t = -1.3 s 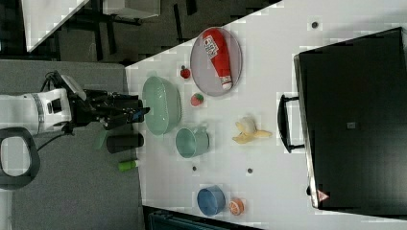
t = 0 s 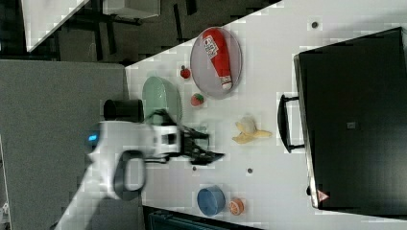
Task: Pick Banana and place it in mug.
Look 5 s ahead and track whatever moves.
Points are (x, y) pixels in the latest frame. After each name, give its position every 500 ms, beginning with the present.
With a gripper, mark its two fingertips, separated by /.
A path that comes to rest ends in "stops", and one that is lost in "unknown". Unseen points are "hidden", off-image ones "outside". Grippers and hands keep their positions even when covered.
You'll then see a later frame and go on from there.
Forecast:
peeled toy banana: (249, 131) (249, 130) (250, 128) (245, 125) (233, 119) (200, 125) (167, 131) (154, 137) (167, 141) (178, 144) (182, 144)
black robot gripper: (225, 154)/(209, 136) (237, 149)/(224, 134) (250, 143)/(239, 133) (250, 138)/(241, 130) (235, 133)/(226, 126) (204, 139)/(195, 131) (174, 145)/(164, 136) (161, 150)/(152, 141) (171, 153)/(163, 145) (177, 155)/(169, 147) (168, 149)/(156, 138)

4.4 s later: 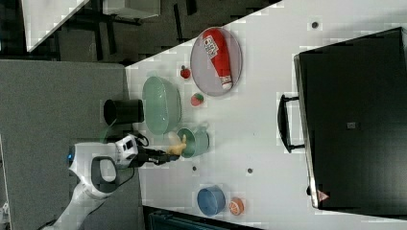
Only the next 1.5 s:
peeled toy banana: (177, 144) (181, 144) (186, 144) (188, 144)
black robot gripper: (179, 156)/(172, 149) (170, 150)/(159, 139) (160, 144)/(146, 130) (154, 151)/(139, 127)

